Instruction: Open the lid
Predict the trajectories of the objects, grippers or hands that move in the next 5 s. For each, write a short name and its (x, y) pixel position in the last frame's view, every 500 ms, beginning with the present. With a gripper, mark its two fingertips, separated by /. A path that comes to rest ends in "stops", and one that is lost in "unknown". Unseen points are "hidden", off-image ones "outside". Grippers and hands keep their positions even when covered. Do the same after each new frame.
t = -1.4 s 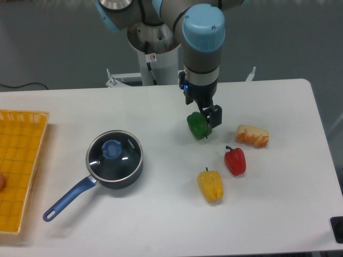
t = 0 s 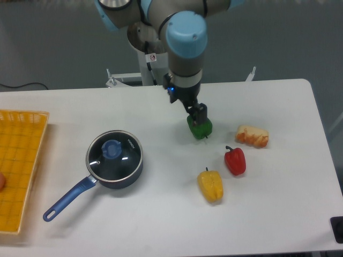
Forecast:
gripper: (195, 122)/(176, 101) (181, 130)/(158, 113) (156, 148)/(128, 138) (146, 147)/(115, 144) (137, 150)/(107, 150) (132, 152)/(102, 151) (126, 152)/(97, 151) (126, 152)/(98, 150) (123, 153)/(102, 152) stops

